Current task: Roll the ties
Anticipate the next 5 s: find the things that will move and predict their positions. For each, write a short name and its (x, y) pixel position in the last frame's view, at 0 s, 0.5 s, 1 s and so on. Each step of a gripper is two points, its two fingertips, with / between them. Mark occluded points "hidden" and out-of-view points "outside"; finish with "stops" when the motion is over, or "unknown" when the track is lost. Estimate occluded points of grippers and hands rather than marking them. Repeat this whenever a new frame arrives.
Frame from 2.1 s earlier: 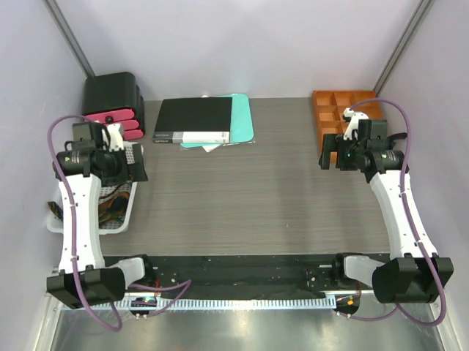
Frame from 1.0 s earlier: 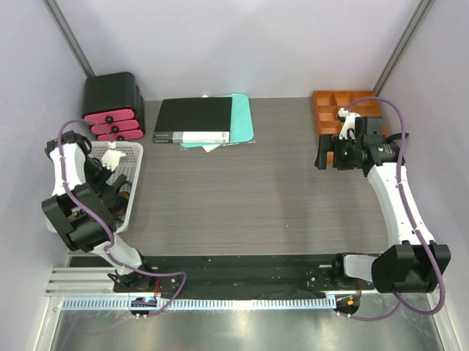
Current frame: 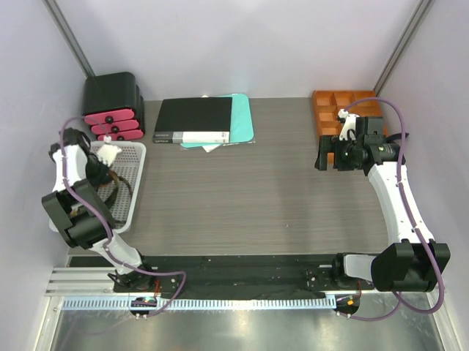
floral patterned tie: (103, 192) (139, 138) (212, 120) (255, 214) (255, 214) (255, 214) (254, 213) (241, 205) (224, 197) stops
robot's left gripper: (96, 189)/(96, 189) (109, 102)/(110, 102) (187, 81)/(188, 82) (181, 168)/(198, 183) (195, 187)/(204, 199) (235, 172)/(242, 188) (239, 181)/(240, 182) (186, 158)/(186, 158) (184, 183)/(184, 183) (198, 176)/(207, 187) (179, 161)/(193, 173)
robot's right gripper: (316, 165)/(342, 165) (318, 163)/(343, 163) (322, 161)/(347, 163) (315, 166)/(338, 166) (282, 180)/(296, 176) (287, 196)/(298, 194) (288, 209)/(295, 208) (286, 203)/(290, 202) (267, 181)/(272, 180) (263, 182)/(269, 181) (263, 187)/(269, 186)

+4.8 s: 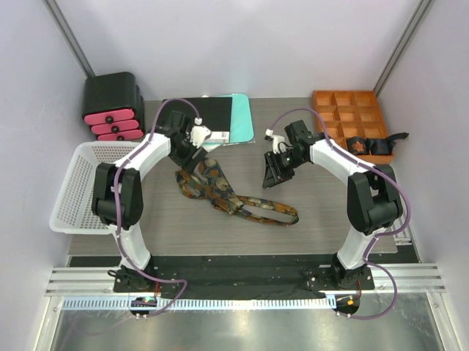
floral patterned tie: (224, 197) (225, 196) (230, 208) (232, 213) (232, 213) (229, 215) (224, 201) (223, 142) (226, 94) (226, 73) (237, 69)
robot's left gripper: (180, 160)/(193, 172) (187, 179)/(188, 179) (214, 236)/(210, 249) (209, 192)/(211, 209) (203, 191)/(208, 203) (181, 171)/(193, 178) (175, 169)/(188, 174) (179, 157)/(194, 167) (180, 141)/(192, 159) (190, 152)/(200, 165) (194, 126)/(202, 151)
robot's right gripper: (263, 187)/(269, 186) (265, 188)/(270, 187) (267, 187)/(272, 186) (265, 190)/(269, 189) (235, 210)/(244, 204) (228, 221)/(235, 213) (219, 198)/(219, 198) (222, 94)/(222, 93) (230, 62)/(230, 62) (250, 20)/(251, 19) outside

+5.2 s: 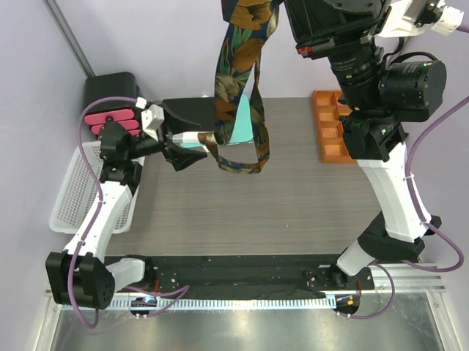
floral patterned tie: (241, 72) (245, 79) (251, 91) (256, 85) (246, 76) (259, 58) (262, 60) (295, 61) (314, 69) (313, 71) (320, 73)
robot's left gripper: (201, 127)/(207, 153) (228, 155)/(223, 181) (240, 177)/(231, 204) (247, 187)/(242, 202) (208, 120)/(208, 120) (164, 157)/(164, 156) (182, 167)/(189, 159) (206, 159)/(214, 180) (227, 159)/(230, 194) (259, 182)/(253, 212) (284, 205)/(277, 223)
robot's right gripper: outside outside outside outside (288, 0)/(289, 0) (322, 2)/(323, 2) outside outside outside outside outside

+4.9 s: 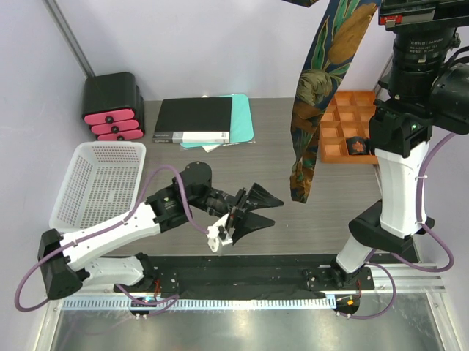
floral patterned tie: (321, 75) (316, 67) (322, 79) (320, 77) (307, 73) (274, 55) (263, 97) (260, 156) (268, 216) stops
robot's left gripper: (283, 206)/(275, 224) (283, 194)/(278, 212) (258, 194)/(257, 215) (287, 184)/(284, 205) (290, 195)/(290, 195) (159, 102)/(159, 102) (141, 147)/(141, 147) (158, 178)/(158, 178) (172, 212)/(172, 212) (171, 195)/(178, 201) (177, 184)/(187, 199)
robot's right gripper: outside outside outside outside outside outside (344, 49)/(345, 49) (342, 142)/(342, 142) (332, 222)/(332, 221) (317, 220)/(317, 216) (309, 200)/(315, 185)

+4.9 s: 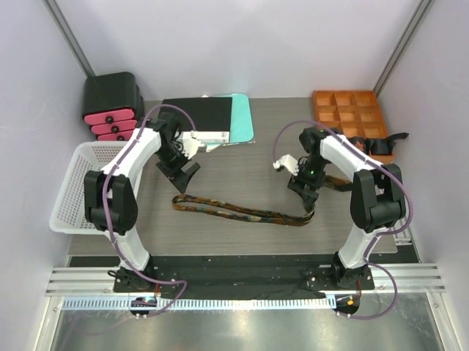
floral patterned tie: (270, 214) (271, 214) (270, 214) (274, 219) (278, 222) (290, 211) stops
robot's left gripper: (173, 179)/(185, 192) (190, 194)/(188, 216) (196, 189)/(192, 212) (193, 204)/(191, 208) (190, 209)/(190, 209) (189, 202)/(189, 210) (188, 186)/(190, 209) (191, 184)/(192, 208) (191, 187)/(190, 211) (190, 187)/(189, 211) (199, 193)/(195, 216)
robot's right gripper: (309, 206)/(313, 192) (324, 192)/(332, 172) (327, 193)/(331, 178) (340, 200)/(340, 199) (363, 220)/(363, 220) (365, 207)/(366, 199) (340, 182)/(342, 172) (328, 200)/(329, 190) (331, 204)/(331, 200) (337, 198)/(337, 198) (342, 204)/(342, 204)

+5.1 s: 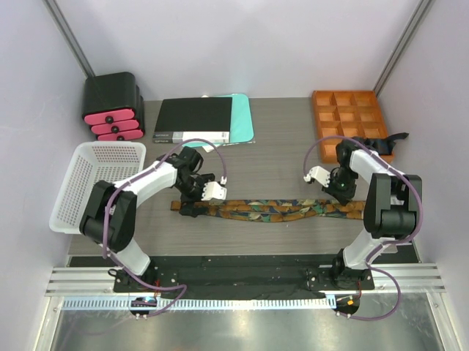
floral patterned tie: (294, 210) (300, 207) (301, 206) (301, 205) (301, 205) (301, 206) (303, 210) stops
robot's left gripper: (201, 194)/(196, 216) (193, 201)/(193, 204) (190, 200)/(191, 202) (187, 180)/(192, 201) (176, 153)/(192, 173) (174, 176)/(186, 195) (171, 193)/(177, 215) (184, 195)/(186, 216) (183, 189)/(186, 209) (181, 190)/(184, 209) (181, 195)/(181, 210)
robot's right gripper: (343, 204)/(343, 204) (351, 207)/(351, 207) (351, 207)/(352, 205) (332, 185)/(339, 166) (275, 203)/(277, 183) (267, 207)/(268, 197) (273, 216)/(273, 203) (250, 201)/(253, 183) (231, 216)/(233, 199) (229, 211)/(230, 201) (217, 200)/(223, 185)

